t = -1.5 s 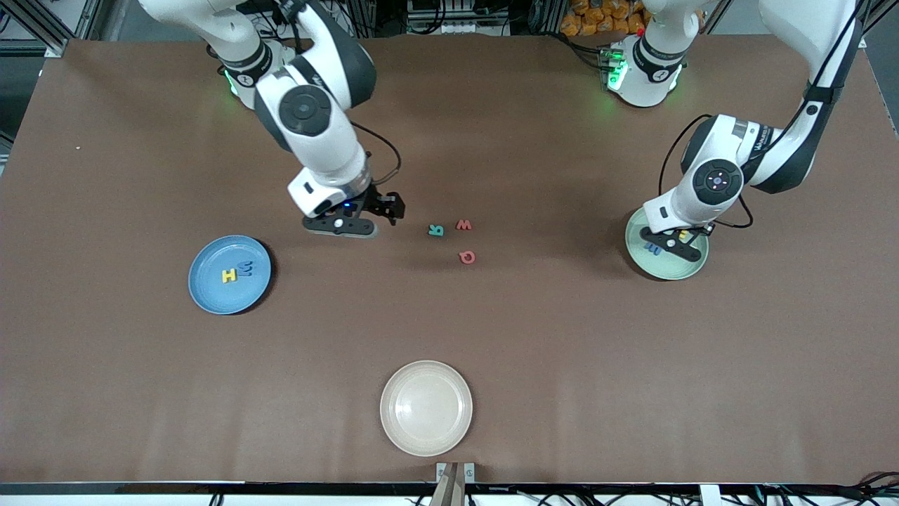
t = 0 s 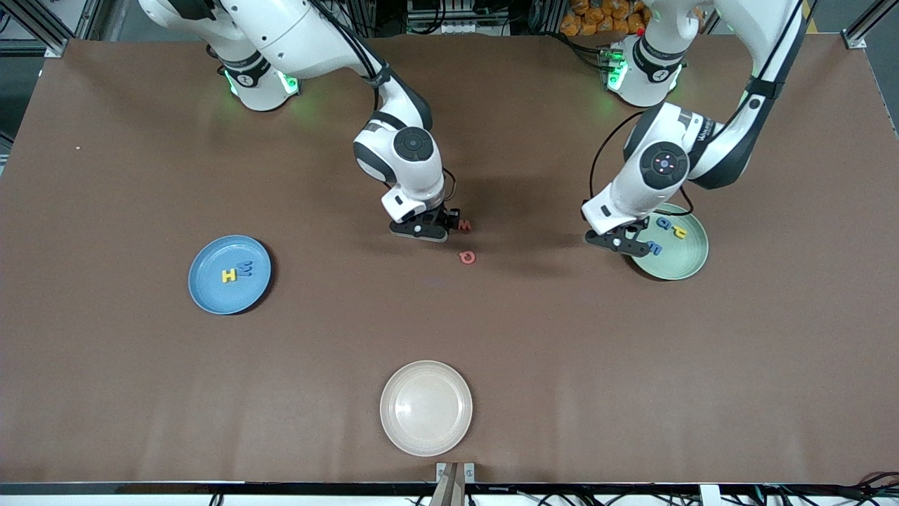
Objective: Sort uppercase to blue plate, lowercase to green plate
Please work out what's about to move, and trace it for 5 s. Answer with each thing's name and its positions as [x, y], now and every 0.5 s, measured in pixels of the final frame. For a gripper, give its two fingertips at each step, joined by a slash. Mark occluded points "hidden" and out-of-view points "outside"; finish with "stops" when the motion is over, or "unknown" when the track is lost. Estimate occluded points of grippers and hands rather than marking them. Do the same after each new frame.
robot's left gripper: [593, 224]/[614, 229] [575, 224]/[595, 230] [550, 216]/[568, 226] [541, 214]/[558, 226] [508, 206]/[520, 221] [488, 208]/[494, 225] [467, 207]/[470, 224] [462, 206]/[464, 223] [463, 207]/[465, 224] stops
robot's right gripper: [418, 227]/[445, 231] [421, 228]/[443, 232] [426, 233]/[440, 235] [388, 252]/[403, 254] [292, 265]/[308, 267] [225, 270]/[242, 270] [196, 267]/[212, 267] [178, 268]/[199, 268] [159, 276]/[202, 276] [137, 266]/[186, 265] [130, 259]/[181, 259]

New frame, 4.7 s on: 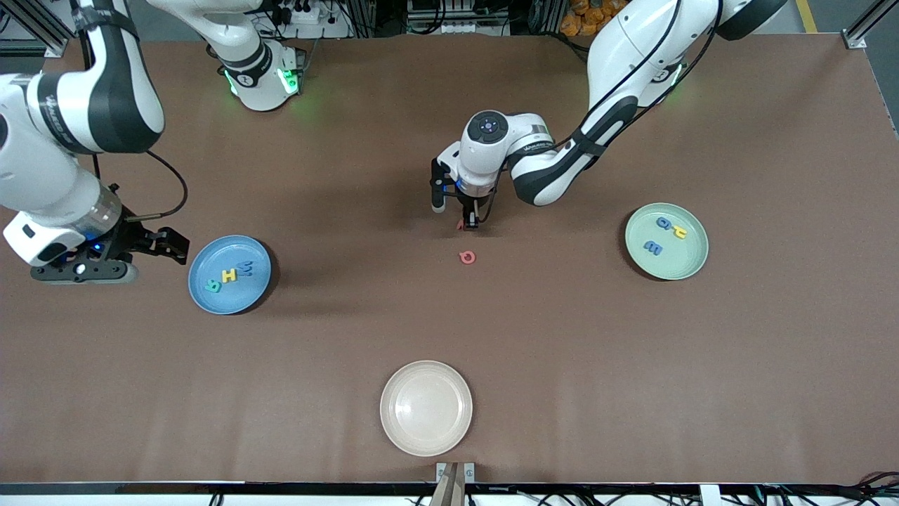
red letter w: [464, 225] [464, 225] [464, 225] [464, 225] hidden hidden hidden hidden hidden hidden [667, 252]
robot's left gripper: [465, 210]/[466, 228] [464, 214]/[465, 232] [465, 215]/[465, 232] [463, 216]/[464, 233] [462, 218]/[463, 230] [462, 222]/[462, 231] [472, 233]/[473, 242] [533, 253]/[537, 263] [637, 267]/[642, 276] [664, 249]/[672, 257] [671, 239]/[683, 247]
robot's right gripper: [133, 261]/[183, 260] [129, 260]/[180, 259] [132, 262]/[184, 259] [135, 260]/[187, 257] [137, 259]/[189, 256] [178, 251]/[227, 254] [234, 247]/[281, 252] [262, 252]/[309, 260] [315, 251]/[360, 262] [385, 260]/[430, 267] [433, 256]/[476, 253]

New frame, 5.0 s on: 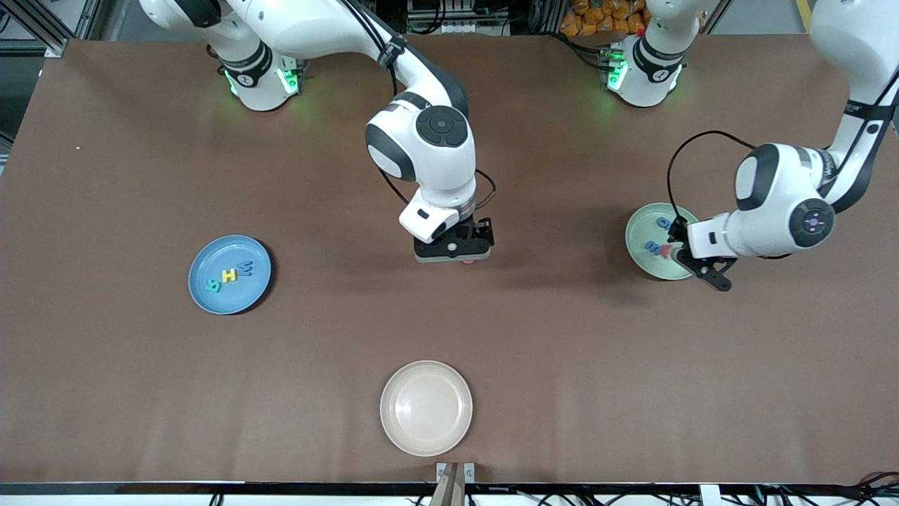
robot's left gripper: [671, 240]/[682, 248] [686, 238]/[702, 244] [735, 234]/[761, 237] [759, 217]/[810, 218] [769, 200]/[824, 202] [758, 194]/[823, 198] [784, 198]/[847, 192] [777, 197]/[837, 189] stops
robot's right gripper: [433, 256]/[475, 253] [438, 255]/[478, 244] [443, 252]/[479, 234] [444, 255]/[476, 234] [452, 262]/[480, 242] [454, 263]/[480, 244] [456, 263]/[480, 245] [456, 264]/[478, 247] [456, 264]/[476, 250] [462, 261]/[473, 253] [453, 266]/[465, 259]

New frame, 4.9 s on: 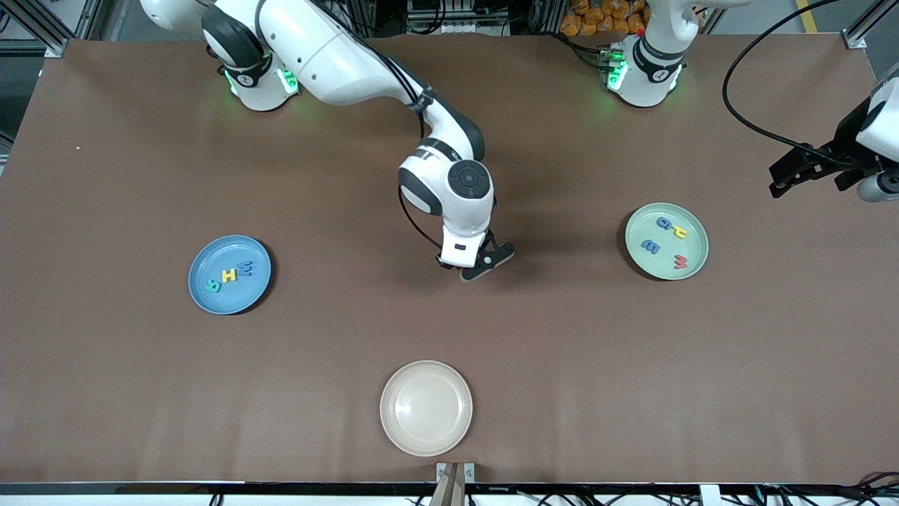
robot's left gripper: [775, 193]/[835, 186] [774, 193]/[834, 185] [773, 192]/[833, 185] [766, 190]/[826, 184] [749, 201]/[802, 195] [791, 210]/[833, 206] [761, 233]/[795, 237] [730, 240]/[760, 246] [706, 239]/[734, 247] [701, 242]/[721, 248] [691, 246]/[705, 250]
robot's right gripper: [457, 265]/[469, 258] [393, 273]/[409, 268] [292, 263]/[309, 260] [228, 261]/[245, 259] [198, 255]/[213, 254] [199, 260]/[220, 259] [173, 265]/[214, 263] [119, 239]/[168, 238] [220, 264]/[262, 255] [90, 231]/[145, 228] [33, 204]/[93, 205]

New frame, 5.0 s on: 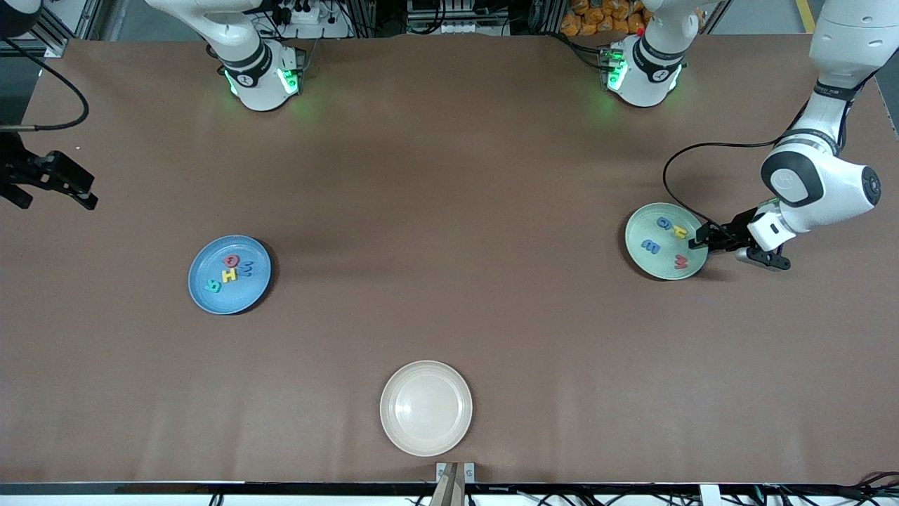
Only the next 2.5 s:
red letter w: [680, 261] [676, 261] [671, 263] [667, 266] stops
small blue letter: [664, 224] [660, 224] [655, 224] [651, 227] stops
green plate: [666, 240] [662, 240] [656, 242] [652, 247] stops
small yellow letter: [680, 232] [676, 232] [670, 234] [666, 236] stops
blue letter m: [650, 246] [646, 246] [641, 247] [637, 251] stops
robot's left gripper: [691, 246]/[705, 250] [695, 248]/[699, 249] [693, 251]/[695, 252] [690, 253]/[693, 253] [697, 254]/[718, 261] [761, 242]/[805, 241]
robot's right gripper: [34, 204]/[94, 206] [18, 201]/[80, 203] stops

